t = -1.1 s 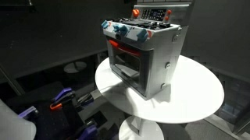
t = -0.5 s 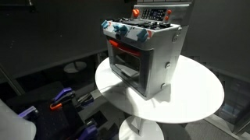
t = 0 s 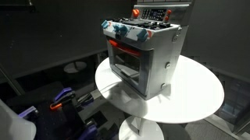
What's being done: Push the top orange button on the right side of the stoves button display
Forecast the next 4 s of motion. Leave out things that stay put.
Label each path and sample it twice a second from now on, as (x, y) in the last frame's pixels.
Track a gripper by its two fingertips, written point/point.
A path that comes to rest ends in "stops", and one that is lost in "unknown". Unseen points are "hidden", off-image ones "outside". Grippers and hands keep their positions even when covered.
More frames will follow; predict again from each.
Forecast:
black robot gripper: outside outside outside (162, 5)/(180, 3) (167, 9)/(184, 8) (167, 12)/(184, 11) (168, 13)/(184, 12) (168, 13)/(185, 12) (167, 8)/(184, 7)

